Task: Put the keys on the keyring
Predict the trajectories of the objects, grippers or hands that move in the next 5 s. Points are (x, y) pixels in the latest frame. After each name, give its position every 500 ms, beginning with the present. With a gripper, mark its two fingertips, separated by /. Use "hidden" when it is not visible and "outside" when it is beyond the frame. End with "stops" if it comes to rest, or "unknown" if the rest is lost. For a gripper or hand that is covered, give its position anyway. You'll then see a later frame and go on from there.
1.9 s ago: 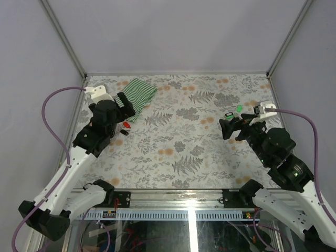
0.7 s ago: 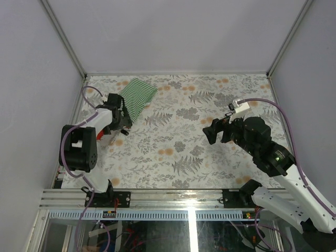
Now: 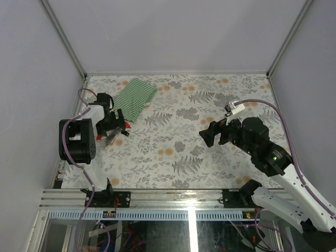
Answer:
red-handled metal keyring holder with keys: (110, 133) (129, 136) (147, 139) (156, 141) (158, 142) (158, 142) (158, 142) (158, 142) (158, 142) (158, 142) (162, 138)
robot's left gripper: (107, 135)/(123, 129) (118, 137)/(134, 133) (152, 141)/(169, 141) (163, 139)/(179, 142) (166, 138)/(176, 141) (166, 140)/(174, 142) (167, 140)/(174, 141) (168, 140)/(173, 142) (169, 141)/(172, 141) (170, 141)/(171, 141) (172, 139)/(172, 139)

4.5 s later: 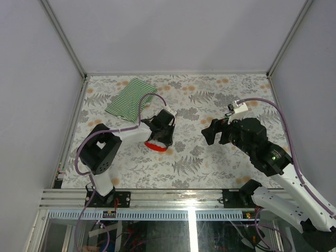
red-handled metal keyring holder with keys: (158, 142) (162, 137) (166, 132) (180, 131) (178, 122) (182, 124) (185, 126) (175, 119) (181, 126) (177, 142) (180, 151)
robot's left gripper: (171, 141)/(171, 141) (172, 139)/(172, 139) (175, 133)/(175, 133) (179, 119)/(179, 119) (181, 109)/(181, 109) (185, 109)/(185, 109) (186, 111)/(186, 111) (181, 105)/(181, 105) (180, 109)/(180, 109) (185, 134)/(185, 134) (184, 139)/(184, 139)
robot's right gripper: (203, 131)/(220, 125) (204, 130)/(221, 125) (209, 128)/(227, 123) (213, 124)/(231, 117) (214, 122)/(229, 113) (201, 134)/(210, 120) (194, 128)/(199, 118) (193, 121)/(199, 109) (191, 128)/(195, 116) (185, 136)/(187, 126) (190, 142)/(191, 134)

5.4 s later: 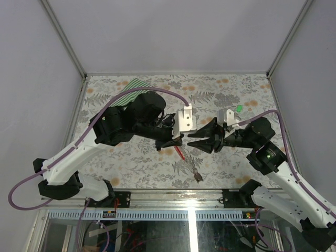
red-handled metal keyring holder with keys: (186, 159) (184, 155) (181, 152) (178, 149) (178, 150) (178, 153) (180, 156) (181, 149) (178, 154) (180, 155) (184, 152)
robot's left gripper: (182, 143)/(182, 143) (182, 145)/(182, 145) (183, 143)/(183, 143) (183, 143)/(183, 143) (183, 143)/(183, 143) (183, 143)/(183, 144) (183, 143)/(183, 143) (184, 143)/(184, 143) (184, 143)/(184, 143) (183, 141)/(184, 145) (178, 135)/(179, 144)
robot's right gripper: (188, 143)/(188, 136) (186, 145)/(186, 138) (184, 148)/(184, 141) (181, 150)/(180, 143) (182, 150)/(181, 142) (187, 145)/(188, 138) (182, 146)/(182, 139) (182, 147)/(181, 140) (181, 145)/(181, 142) (181, 143)/(181, 143) (185, 139)/(185, 139)

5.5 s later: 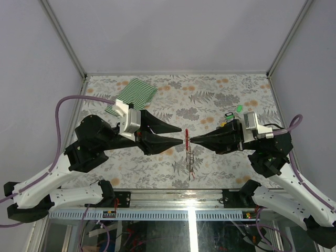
red-handled metal keyring holder with keys: (188, 150) (189, 149) (190, 147) (191, 146) (189, 148) (186, 149) (182, 151) (182, 151) (182, 151) (180, 151) (180, 148)
robot's left gripper: (183, 131)/(184, 140) (190, 135)/(190, 141) (190, 139)/(190, 139) (191, 137)/(191, 137) (190, 138)/(190, 138) (184, 141)/(185, 141) (184, 142)/(184, 142) (183, 142)/(183, 142) (183, 141)/(183, 142) (182, 139)/(182, 139) (172, 134)/(173, 140)
robot's right gripper: (191, 139)/(191, 139) (191, 138)/(191, 138) (191, 139)/(191, 139) (195, 142)/(195, 134) (193, 143)/(194, 130) (189, 145)/(189, 136) (184, 144)/(184, 139) (183, 143)/(183, 140) (184, 141)/(184, 140) (183, 138)/(183, 138) (185, 134)/(185, 134)

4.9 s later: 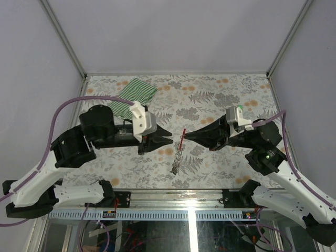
red-handled metal keyring holder with keys: (180, 149) (184, 146) (188, 142) (189, 143) (190, 145) (190, 144) (191, 143) (190, 148) (184, 152) (181, 154) (181, 154)
robot's left gripper: (174, 136)/(174, 141) (178, 128)/(180, 134) (184, 128)/(185, 134) (188, 131)/(188, 135) (191, 131)/(191, 133) (192, 132)/(192, 132) (194, 132)/(194, 132) (192, 138)/(192, 138) (185, 142)/(185, 142) (183, 144)/(183, 144) (183, 144)/(183, 144)
robot's right gripper: (185, 135)/(185, 135) (189, 132)/(189, 132) (191, 131)/(191, 131) (192, 130)/(192, 130) (193, 129)/(193, 129) (193, 129)/(193, 129) (195, 133)/(196, 128) (198, 136)/(200, 128) (189, 148)/(189, 140) (188, 148)/(188, 138) (184, 145)/(184, 141)

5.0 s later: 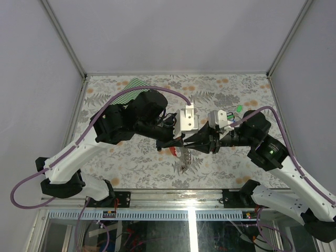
red-handled metal keyring holder with keys: (181, 154) (181, 154) (181, 156) (181, 157) (183, 158) (185, 161) (185, 164) (185, 166) (183, 165) (186, 156) (187, 151)
robot's left gripper: (183, 144)/(183, 144) (183, 144)/(183, 145) (170, 138)/(171, 150) (174, 134)/(175, 152) (185, 148)/(185, 152) (187, 154)/(187, 155) (187, 159)/(187, 159) (187, 160)/(187, 161) (186, 158)/(186, 159) (187, 145)/(186, 153) (179, 135)/(180, 146)
robot's right gripper: (184, 145)/(184, 141) (184, 144)/(184, 144) (184, 144)/(184, 144) (188, 145)/(188, 145) (188, 146)/(188, 146) (191, 150)/(191, 150) (193, 154)/(193, 154) (192, 157)/(192, 157) (191, 155)/(191, 155) (190, 148)/(190, 148) (198, 132)/(198, 132)

